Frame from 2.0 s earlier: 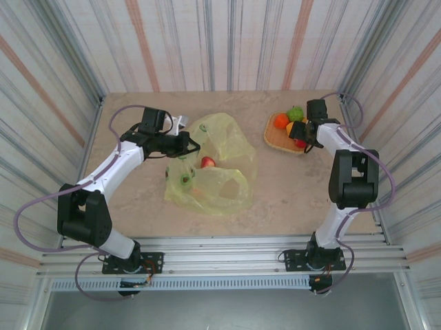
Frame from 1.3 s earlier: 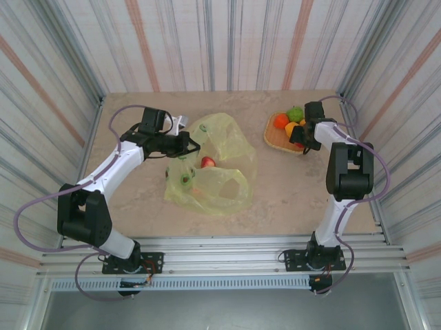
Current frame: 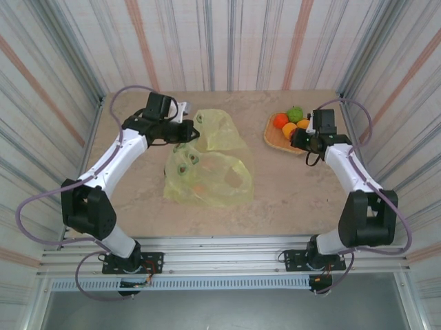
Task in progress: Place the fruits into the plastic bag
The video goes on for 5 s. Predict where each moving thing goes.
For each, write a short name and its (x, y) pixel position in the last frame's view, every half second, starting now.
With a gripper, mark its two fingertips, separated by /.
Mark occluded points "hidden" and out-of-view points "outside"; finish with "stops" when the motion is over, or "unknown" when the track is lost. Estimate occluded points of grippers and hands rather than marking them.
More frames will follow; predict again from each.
yellow-green plastic bag: (210, 162) (213, 156) (212, 160) (210, 161) (207, 163) (207, 160) (207, 153) stops
red apple: (296, 138) (265, 139) (245, 161) (230, 167) (220, 169) (217, 164) (214, 151) (205, 149) (202, 159) (202, 174) (202, 174)
red and cream strawberry: (209, 162) (212, 158) (212, 158) (213, 157) (213, 158) (209, 155) (204, 150) (201, 149) stops
robot's left gripper: (198, 135)/(198, 135) (202, 126)/(202, 126) (207, 136)/(207, 136) (206, 135)/(206, 135) (204, 136)/(204, 136) (204, 133)/(204, 133) (207, 134)/(207, 134) (207, 133)/(207, 133) (204, 131)/(204, 131) stops
robot's right gripper: (292, 138)/(304, 142) (258, 143)/(269, 143) (242, 171)/(253, 168) (223, 176)/(232, 173) (212, 173)/(221, 169) (223, 155)/(234, 153) (211, 155)/(221, 154) (198, 154)/(208, 156) (199, 152)/(212, 155) (214, 150)/(228, 150) (240, 134)/(258, 132)

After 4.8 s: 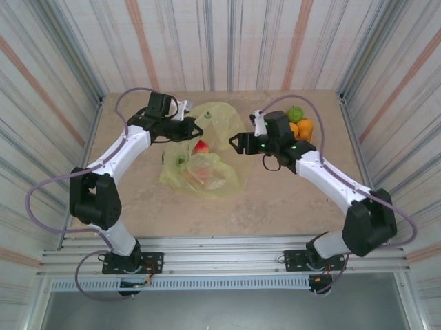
round yellow-orange fruit: (290, 131) hidden hidden hidden hidden hidden hidden hidden (244, 159) (225, 161) (209, 153)
robot's right gripper: (230, 142)/(247, 140) (268, 125)/(291, 127) (281, 129)/(302, 130) (280, 133)/(299, 129) (281, 135)/(297, 129) (282, 134)/(296, 128) (282, 134)/(295, 130) (264, 138)/(278, 135) (240, 166)/(251, 163) (217, 166)/(228, 163) (204, 151)/(215, 152)

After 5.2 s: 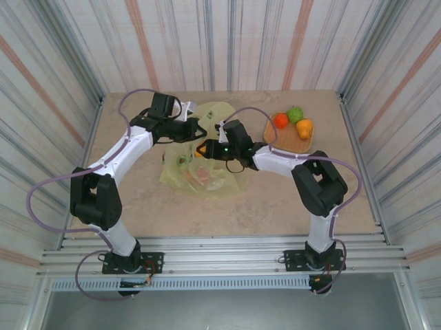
round yellow-orange fruit: (202, 150) (203, 156) (204, 167) stops
red-orange tangerine: (280, 121) (280, 121) (280, 121) (280, 121) (280, 121) (280, 121) (280, 121) (280, 121) (279, 122) (253, 137) (238, 161)
yellow mango: (305, 128) (305, 128) (305, 128) (305, 128) hidden (304, 130) (304, 130) (303, 130) (302, 131) hidden (295, 133)
green fruit: (295, 114) (295, 114) (295, 114) (295, 114) (295, 114) hidden hidden hidden hidden hidden (283, 123)
robot's left gripper: (206, 134)/(206, 134) (206, 134)/(206, 134) (206, 134)/(206, 134) (204, 133)/(205, 133) (196, 129)/(196, 129) stops
robot's right gripper: (198, 150)/(209, 152) (194, 151)/(207, 153) (207, 149)/(221, 150) (238, 136)/(258, 135) (285, 128)/(307, 133) (274, 121)/(291, 128) (274, 119)/(289, 126) (274, 119)/(287, 125) (275, 121)/(286, 127) (241, 141)/(252, 141) (233, 166)/(243, 165)

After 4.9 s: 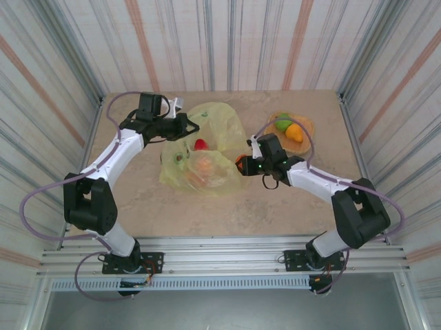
red apple: (201, 172) (201, 172) (202, 171) (204, 171) (204, 171) (195, 175) (189, 179) stops
red-orange tangerine: (243, 162) (218, 155) (205, 144) (193, 146) (187, 146) (191, 147) stops
robot's right gripper: (236, 166)/(247, 165) (211, 158)/(221, 157) (201, 141)/(212, 142) (189, 139)/(203, 142) (201, 143)/(215, 144) (199, 172)/(211, 171) (208, 164)/(226, 162) (225, 148)/(244, 146) (276, 131)/(300, 134) (286, 136)/(309, 133) (289, 137)/(308, 132)

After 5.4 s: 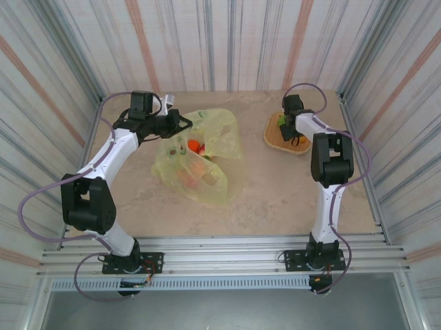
red apple: (189, 180) (189, 180) (189, 180) (190, 180) (192, 180) (196, 177) stops
yellow mango: (298, 134) (298, 134) (282, 139) (239, 166) (220, 161) (209, 153) (205, 154) (202, 149) (203, 147) (210, 148) (217, 152)
robot's right gripper: (290, 135)/(306, 130) (292, 134)/(305, 130) (268, 132)/(282, 130) (231, 175)/(243, 167) (210, 167)/(222, 161) (198, 152)/(210, 147) (197, 167)/(207, 161) (197, 144)/(209, 142) (195, 135)/(208, 137) (197, 136)/(214, 139) (205, 143)/(223, 143)

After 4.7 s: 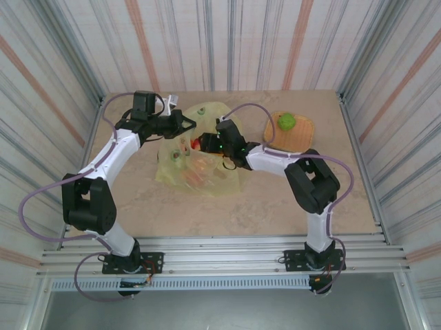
yellow mango: (215, 150) (218, 153) (220, 156) stops
green fruit: (286, 122) (286, 122) (286, 122) (286, 122) hidden (286, 122) (286, 123) (286, 124) (274, 133) (254, 148) (234, 163)
robot's right gripper: (200, 139)/(218, 141) (211, 144)/(229, 142) (229, 146)/(250, 142) (268, 127)/(292, 127) (280, 127)/(302, 124) (280, 127)/(299, 119) (279, 122)/(295, 114) (277, 124)/(292, 119) (278, 122)/(292, 118) (244, 140)/(258, 135) (227, 169)/(239, 163)

